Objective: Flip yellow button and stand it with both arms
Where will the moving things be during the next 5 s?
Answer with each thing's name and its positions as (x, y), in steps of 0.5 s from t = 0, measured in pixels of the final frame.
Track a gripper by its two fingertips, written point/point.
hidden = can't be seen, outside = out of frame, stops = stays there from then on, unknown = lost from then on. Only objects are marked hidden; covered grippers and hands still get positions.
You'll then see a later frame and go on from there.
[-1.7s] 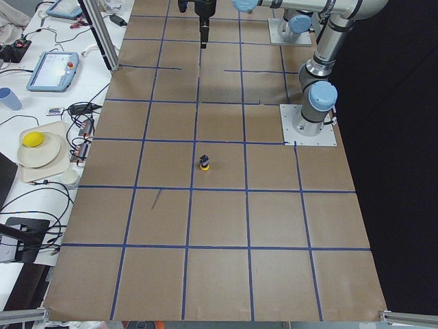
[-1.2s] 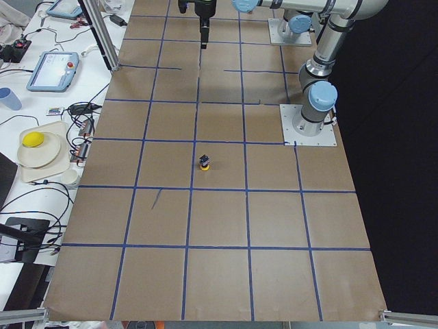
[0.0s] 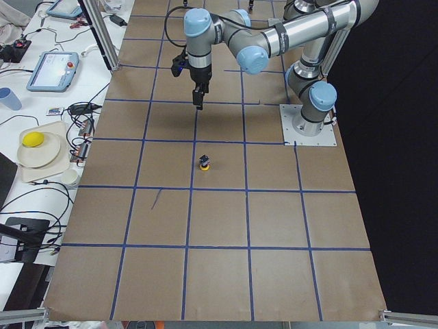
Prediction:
robot's left gripper: (201, 110)/(206, 95) (204, 137)/(211, 122) (205, 150)/(213, 134) (199, 162)/(209, 146) (199, 164)/(211, 149) (199, 166)/(211, 151) (199, 165)/(211, 151) (201, 166)/(213, 152) (201, 166)/(212, 154) (202, 166)/(211, 156) (202, 161)/(208, 155)

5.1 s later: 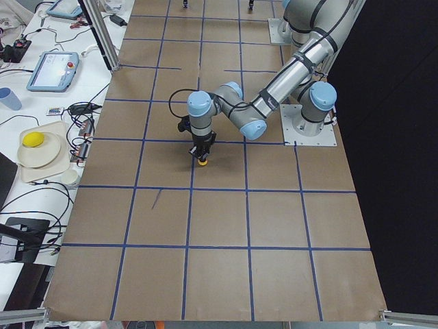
robot's left gripper: (201, 158)/(207, 153) (204, 118)/(209, 111) (209, 57)/(212, 48) (216, 3)/outside outside outside stops

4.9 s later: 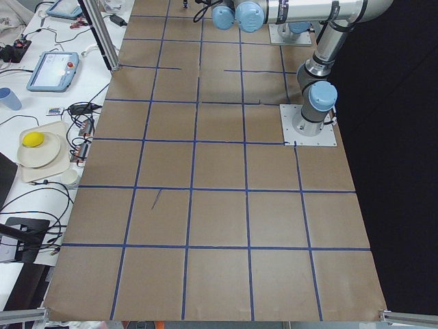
robot's left gripper: outside outside outside (206, 26)/(208, 2) (202, 52)/(204, 30) (200, 66)/(200, 47) (197, 71)/(197, 54) (197, 61)/(197, 46) (200, 49)/(201, 35) stops
robot's right gripper: outside outside outside outside outside outside outside (214, 1)/outside (215, 5)/(210, 2) (216, 5)/(211, 2) (219, 5)/(210, 1)

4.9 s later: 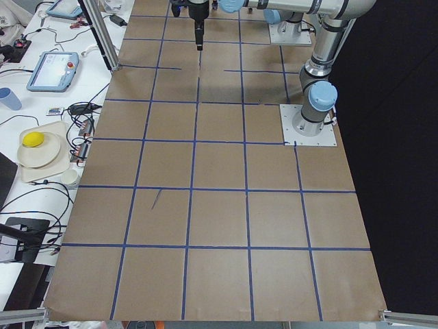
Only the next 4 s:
robot's right gripper: (218, 6)/(211, 1) (220, 2)/outside outside outside outside outside outside stops

